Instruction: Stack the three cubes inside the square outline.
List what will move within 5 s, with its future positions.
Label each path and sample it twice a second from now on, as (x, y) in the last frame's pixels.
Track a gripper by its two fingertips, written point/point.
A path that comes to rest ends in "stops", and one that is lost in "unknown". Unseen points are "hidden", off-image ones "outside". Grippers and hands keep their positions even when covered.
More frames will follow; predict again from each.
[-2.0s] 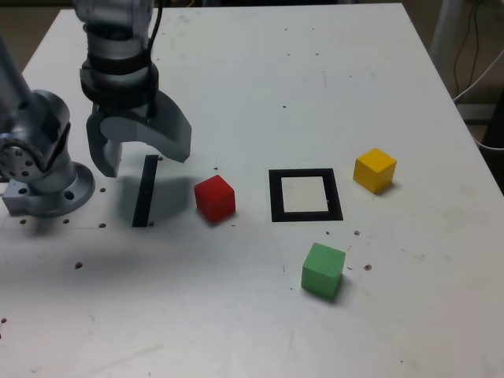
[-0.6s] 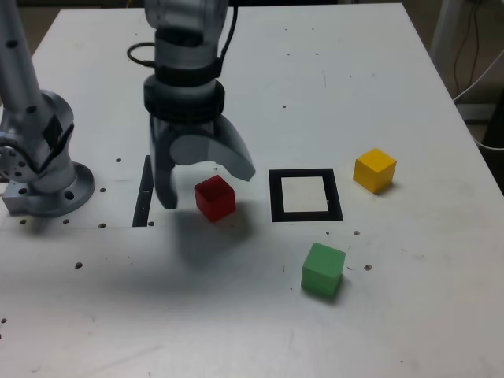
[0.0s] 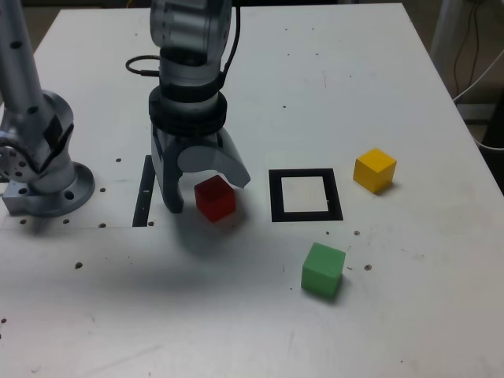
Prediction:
red cube: (215, 198) (215, 198) (213, 199) (212, 200) (226, 188) (272, 165) (290, 167) (295, 179) (299, 183) (303, 187) (304, 187)
gripper: (234, 194)/(180, 201) (239, 201)/(188, 207) (224, 207)/(190, 211) (217, 208)/(195, 211) (236, 197)/(215, 198) (293, 155)/(271, 155) (299, 184)/(277, 181) (304, 190)/(283, 186) (321, 196)/(286, 190) (349, 203)/(283, 191) (348, 175)/(278, 167)

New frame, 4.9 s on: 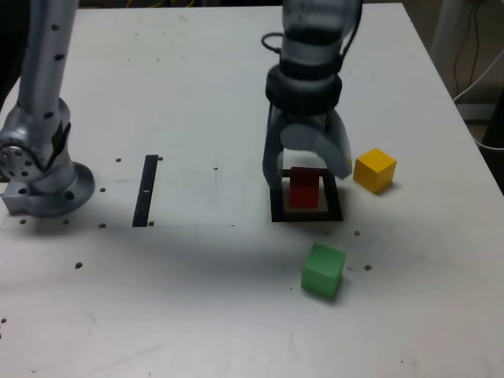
yellow cube: (375, 170) (375, 170) (375, 170) (375, 170) (375, 170) (375, 170) (375, 170) (375, 173) (374, 175) (373, 129) (345, 126)
gripper: (349, 184)/(281, 176) (348, 137)/(275, 130) (411, 136)/(343, 110) (388, 160)/(343, 119) (396, 184)/(354, 141) (387, 190)/(350, 148) (385, 192)/(354, 157) (383, 179)/(372, 168) (375, 174)/(373, 173) (380, 125)/(378, 125) (307, 106)/(307, 106)

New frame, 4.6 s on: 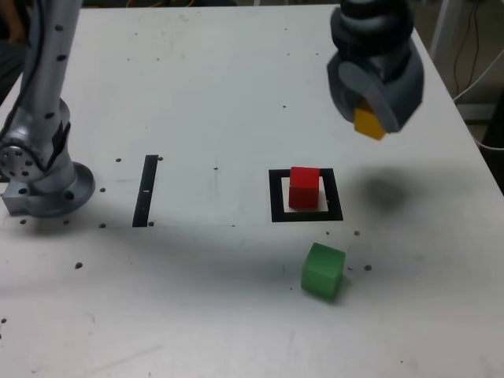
yellow cube: (373, 117) (339, 128) (304, 140) (297, 152) (299, 156) (301, 158) (303, 160) (305, 162) stops
gripper: (372, 114)/(370, 114) (300, 116)/(300, 116) (287, 138)/(286, 138) (288, 152)/(286, 151) (296, 159)/(292, 159) (306, 163)/(295, 162) (320, 166)/(292, 163) (331, 169)/(293, 164) (356, 168)/(286, 162) (351, 163)/(281, 157) (345, 146)/(263, 137)

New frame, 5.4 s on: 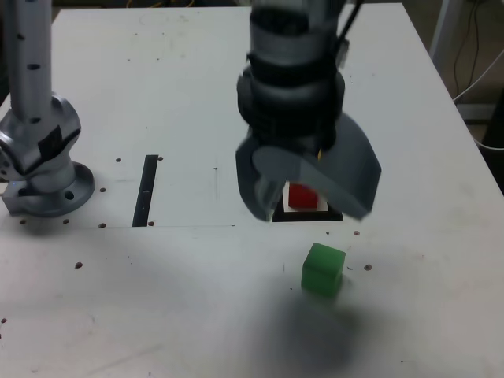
green cube: (323, 270) (323, 270) (323, 270) (323, 270) (315, 267) (306, 222) (298, 101) (302, 116) (305, 127) (307, 135) (305, 133)
gripper: (367, 224)/(277, 200) (369, 277)/(288, 244) (365, 296)/(297, 265) (337, 289)/(297, 271) (318, 280)/(301, 272) (299, 233)/(296, 231) (290, 111)/(288, 111) (296, 120)/(294, 120) (300, 143)/(298, 142) (297, 144)/(295, 143) (301, 146)/(292, 144)

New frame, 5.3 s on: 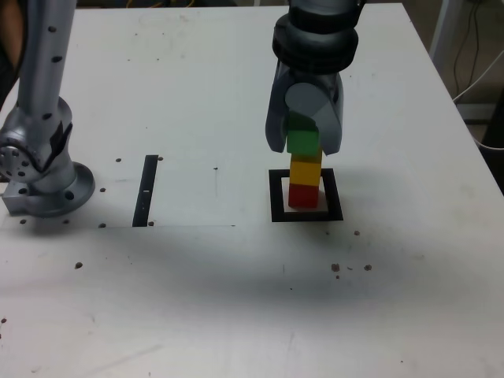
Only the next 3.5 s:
green cube: (303, 132) (303, 135) (302, 137) (302, 139) (305, 142) stops
gripper: (301, 144)/(291, 143) (300, 148)/(290, 146) (305, 152)/(288, 149) (312, 155)/(289, 151) (358, 160)/(284, 145) (345, 130)/(267, 119) (238, 118)/(161, 102) (178, 151)/(107, 130)

